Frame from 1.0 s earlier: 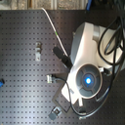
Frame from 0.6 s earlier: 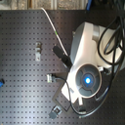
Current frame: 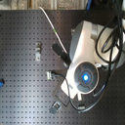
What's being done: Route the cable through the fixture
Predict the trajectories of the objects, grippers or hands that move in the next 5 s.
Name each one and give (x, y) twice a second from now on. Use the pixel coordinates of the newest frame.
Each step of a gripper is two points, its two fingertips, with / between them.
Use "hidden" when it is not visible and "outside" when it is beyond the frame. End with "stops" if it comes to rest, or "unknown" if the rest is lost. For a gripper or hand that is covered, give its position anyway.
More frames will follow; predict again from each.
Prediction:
white cable with colored marks: (72, 60) (70, 55) (66, 49) (68, 51) (70, 52) (69, 52) (67, 51) (70, 52) (70, 51) (69, 51) (71, 49)
robot's right gripper: (75, 69)/(75, 68) (71, 62)/(72, 61) (66, 54)/(67, 53) (67, 56)/(67, 55) (69, 56)/(70, 55) (65, 53)/(66, 52) (66, 56)/(67, 55) (70, 55)/(71, 55) (68, 54)/(69, 54) (68, 53)/(69, 53) (69, 51)/(70, 51)

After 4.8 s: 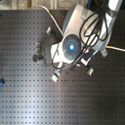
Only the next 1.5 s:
robot's right gripper: (69, 53)/(70, 53) (68, 50)/(69, 50) (68, 53)/(69, 53) (68, 52)/(69, 52)

